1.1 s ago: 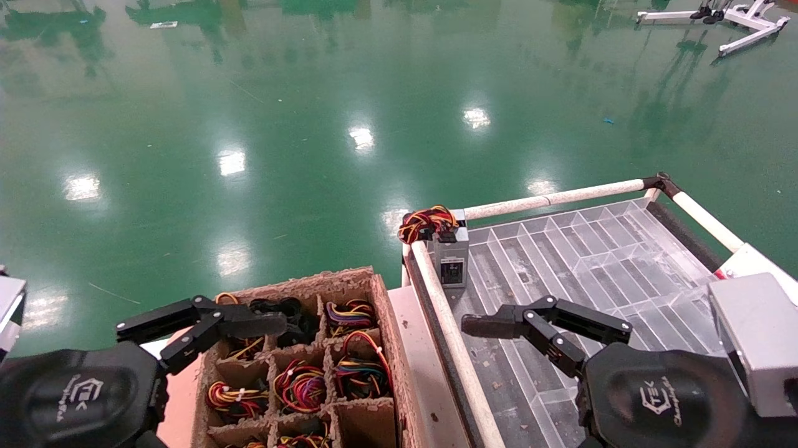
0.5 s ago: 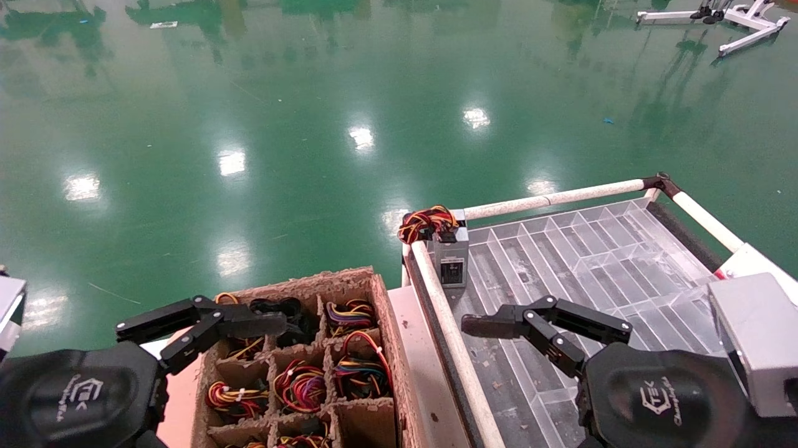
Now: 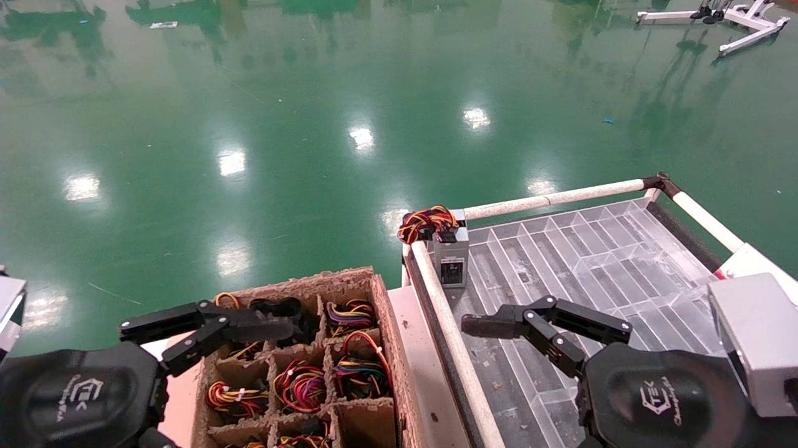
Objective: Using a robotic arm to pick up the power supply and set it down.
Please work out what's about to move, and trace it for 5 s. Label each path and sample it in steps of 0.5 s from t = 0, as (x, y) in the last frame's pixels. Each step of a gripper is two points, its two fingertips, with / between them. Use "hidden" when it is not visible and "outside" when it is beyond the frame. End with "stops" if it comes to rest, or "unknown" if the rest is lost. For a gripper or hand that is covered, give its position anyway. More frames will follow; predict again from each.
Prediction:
gray power supply with colorful cables: (363, 392) (363, 392) (363, 392) (363, 392) (363, 392) (363, 392) (363, 392) (359, 385) (355, 337) (389, 256) (447, 234)
robot's left gripper: outside/(287, 325) (298, 432)/(298, 340) (307, 398)/(307, 365) (308, 385)/(308, 377) (308, 386)/(308, 376) (306, 404)/(306, 360) (295, 438)/(296, 336) outside/(286, 324) stops
robot's right gripper: outside/(471, 355) outside/(471, 348) (427, 413)/(438, 336) (382, 415)/(383, 346) (361, 400)/(357, 343) (359, 388)/(355, 351) (359, 383)/(358, 370) (351, 360)/(350, 357) (344, 265)/(344, 262) (384, 172)/(385, 169) (452, 160)/(453, 157)

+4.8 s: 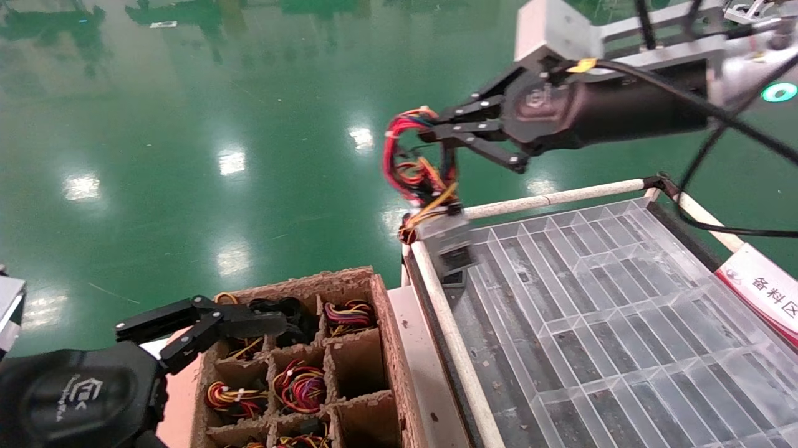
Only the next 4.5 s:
gray power supply with colorful cables: (434, 214) (468, 264) (464, 263) (471, 254) (456, 273) (454, 280) (461, 284) (464, 287) (467, 290) (470, 292)
robot's right gripper: (427, 155)/(427, 151) (466, 186)/(466, 183) (466, 199)/(466, 197) (464, 200)/(465, 197) (456, 220)/(456, 217) (445, 234)/(445, 232) (463, 237)/(463, 234) (477, 237)/(478, 234) (478, 235)/(480, 225) (476, 240)/(483, 212)

